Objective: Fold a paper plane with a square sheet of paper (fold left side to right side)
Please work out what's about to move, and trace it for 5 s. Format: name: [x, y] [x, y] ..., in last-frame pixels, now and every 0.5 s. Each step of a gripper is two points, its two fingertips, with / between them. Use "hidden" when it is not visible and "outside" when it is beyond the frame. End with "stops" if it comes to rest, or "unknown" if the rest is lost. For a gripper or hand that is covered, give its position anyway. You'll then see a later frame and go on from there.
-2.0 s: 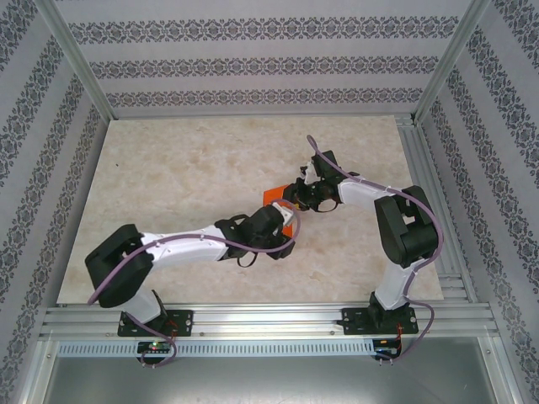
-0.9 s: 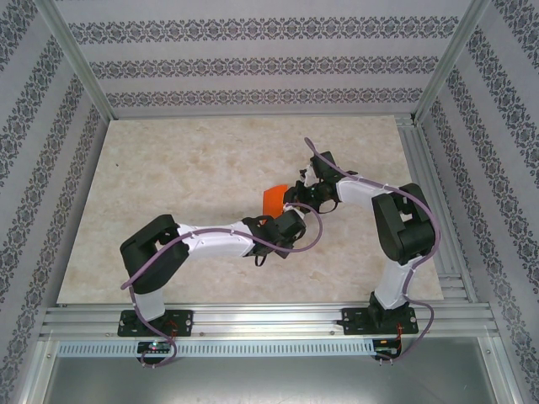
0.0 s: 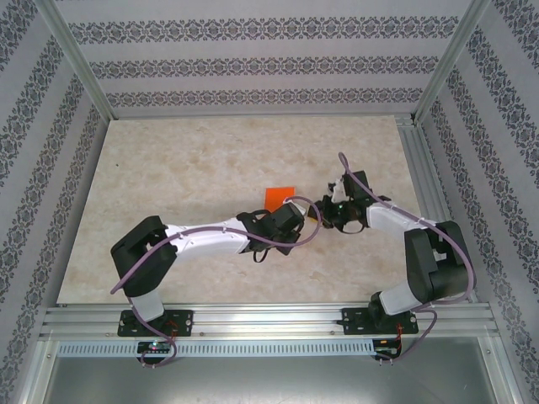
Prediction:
robot's left gripper: [287, 234]/[287, 235] [283, 233]/[283, 234] [283, 233]/[284, 234] [277, 227]/[278, 228] [270, 225]/[270, 225] [267, 218]/[268, 218] stops
robot's right gripper: [305, 216]/[308, 218] [290, 239]/[291, 239] [291, 241]/[291, 242] [290, 241]/[290, 242] [289, 241]/[290, 241] [289, 241]/[290, 242] [289, 241]/[290, 242] [289, 241]/[290, 242] [288, 238]/[291, 239] [278, 220]/[279, 221] [272, 217]/[274, 218]

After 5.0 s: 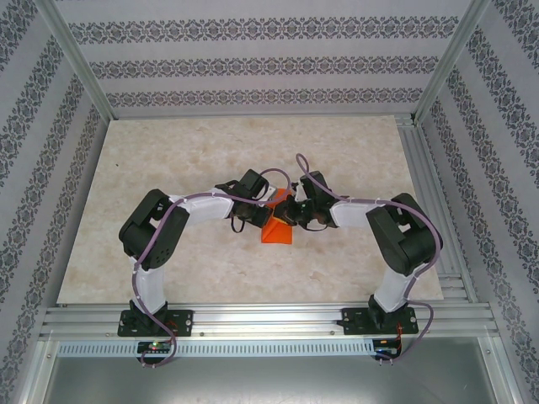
robot's left gripper: [264, 219]/[265, 219] [264, 219]/[265, 219] [264, 218]/[265, 219] [257, 203]/[264, 205] [266, 227]/[272, 228] [271, 237]/[276, 237] [268, 238]/[273, 238] stops
robot's right gripper: [272, 216]/[273, 217] [274, 220]/[275, 221] [274, 222]/[276, 222] [275, 222]/[277, 223] [275, 222]/[276, 223] [275, 222]/[276, 223] [275, 222]/[276, 223] [273, 218]/[274, 218] [269, 228]/[270, 228] [271, 227]/[272, 227] [279, 221]/[280, 222]

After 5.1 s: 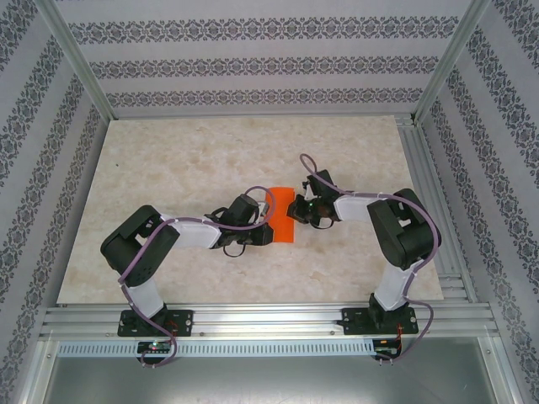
orange paper sheet: [280, 215] [279, 215] [276, 216] [275, 217] [275, 216] [275, 215] [275, 215] [277, 204] [278, 193] [279, 183] [269, 169]
robot's left gripper: [268, 238]/[271, 238] [268, 238]/[270, 238] [265, 239]/[269, 239] [256, 244]/[260, 245] [241, 245]/[249, 244] [257, 226]/[267, 224] [262, 219]/[264, 219] [262, 219]/[263, 218] [250, 215]/[260, 213] [240, 204]/[257, 199] [255, 194]/[261, 190]
robot's right gripper: [288, 215]/[289, 215] [285, 209]/[286, 210] [277, 219]/[279, 219] [277, 219]/[278, 220] [279, 211]/[285, 213] [298, 212]/[309, 217] [288, 215]/[298, 221] [272, 214]/[280, 219] [276, 214]/[276, 214] [281, 183]/[281, 183] [267, 174]/[267, 174]

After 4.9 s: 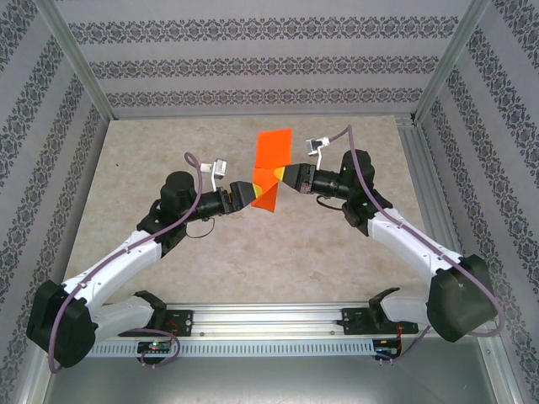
orange paper sheet: [271, 169] [263, 170] [256, 174] [244, 191] [256, 218] [259, 222] [259, 222] [258, 223] [253, 226] stops
robot's left gripper: [250, 197]/[261, 191] [256, 192]/[258, 191] [251, 196]/[251, 196] [239, 213]/[239, 213] [254, 232]/[256, 234] [260, 230]/[277, 237] [230, 219]/[247, 216] [248, 221]/[258, 218] [249, 223]/[251, 222] [246, 226]/[246, 225] [246, 225]/[246, 225]
robot's right gripper: [274, 174]/[274, 174] [266, 174]/[266, 174] [281, 173]/[288, 175] [338, 189]/[364, 197] [350, 196]/[376, 208] [332, 206]/[354, 218] [283, 215]/[302, 220] [281, 214]/[300, 219] [277, 218]/[295, 219] [258, 268]/[270, 249] [239, 266]/[250, 244]

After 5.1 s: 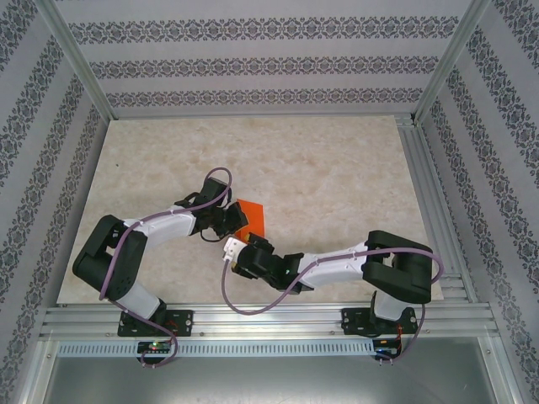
robot's left gripper: [246, 225]/[246, 225] [245, 226]/[246, 226] [234, 233]/[246, 226] [241, 210]/[246, 208] [251, 217]/[254, 215] [253, 216]/[255, 215] [255, 215]/[256, 215] [255, 215]/[257, 215] [251, 207]/[261, 205] [234, 241]/[246, 236] [250, 255]/[260, 250]
robot's right gripper: [236, 259]/[246, 241] [242, 253]/[243, 251] [246, 257]/[246, 257] [246, 258]/[246, 258] [248, 258]/[248, 258] [252, 250]/[252, 250] [261, 235]/[261, 235] [258, 244]/[265, 238] [269, 234]/[276, 229] [266, 243]/[270, 241] [265, 250]/[268, 249]

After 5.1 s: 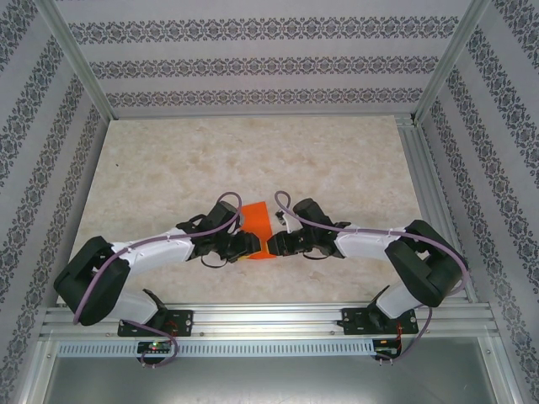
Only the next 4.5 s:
robot's left gripper: [249, 255]/[259, 250] [243, 253]/[254, 248] [249, 256]/[253, 254] [252, 256]/[253, 256] [253, 257]/[253, 256] [254, 256]/[254, 256] [253, 256]/[257, 254] [240, 245]/[256, 239] [254, 207]/[265, 203] [260, 210]/[269, 208]
robot's right gripper: [266, 249]/[269, 249] [267, 251]/[270, 251] [265, 256]/[268, 256] [263, 257]/[265, 257] [262, 256]/[265, 256] [259, 258]/[260, 258] [263, 247]/[270, 246] [270, 261]/[283, 249] [259, 275]/[270, 255] [244, 279]/[251, 255]

